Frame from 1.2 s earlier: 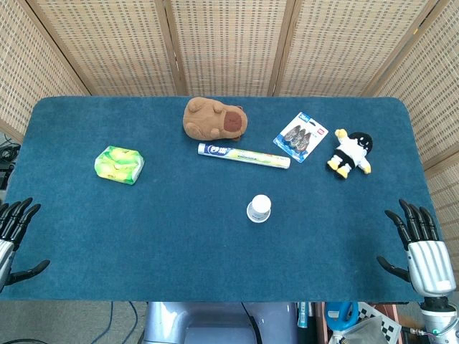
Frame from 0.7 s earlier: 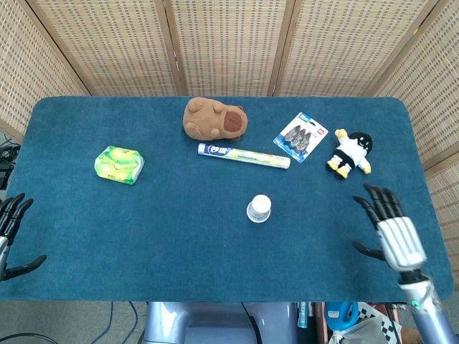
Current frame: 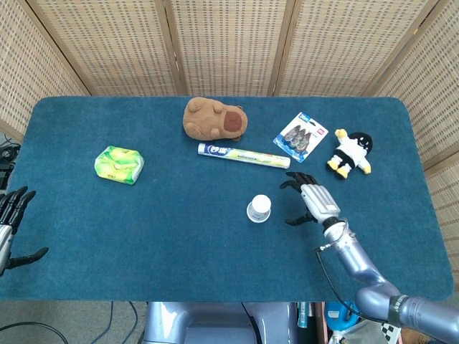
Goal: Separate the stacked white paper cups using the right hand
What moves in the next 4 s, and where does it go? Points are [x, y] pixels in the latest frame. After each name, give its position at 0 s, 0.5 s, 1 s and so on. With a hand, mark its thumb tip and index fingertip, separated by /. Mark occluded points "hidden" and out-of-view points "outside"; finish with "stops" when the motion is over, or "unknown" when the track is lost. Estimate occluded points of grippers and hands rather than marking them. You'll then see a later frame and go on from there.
white paper cup: [260, 208] [260, 208] [260, 208] [259, 209] [262, 207] [267, 201] [272, 200] [291, 193] [308, 200]
white paper cup: [259, 209] [259, 209] [259, 209] [258, 211] [261, 208] [267, 202] [269, 201] stops
right robot hand: [285, 221]/[280, 187] [267, 218]/[265, 191] [263, 215]/[261, 193] [262, 216]/[261, 196] [264, 215]/[264, 194] [270, 211]/[268, 190] [272, 210]/[273, 187] [292, 202]/[294, 179] [308, 206]/[311, 186]

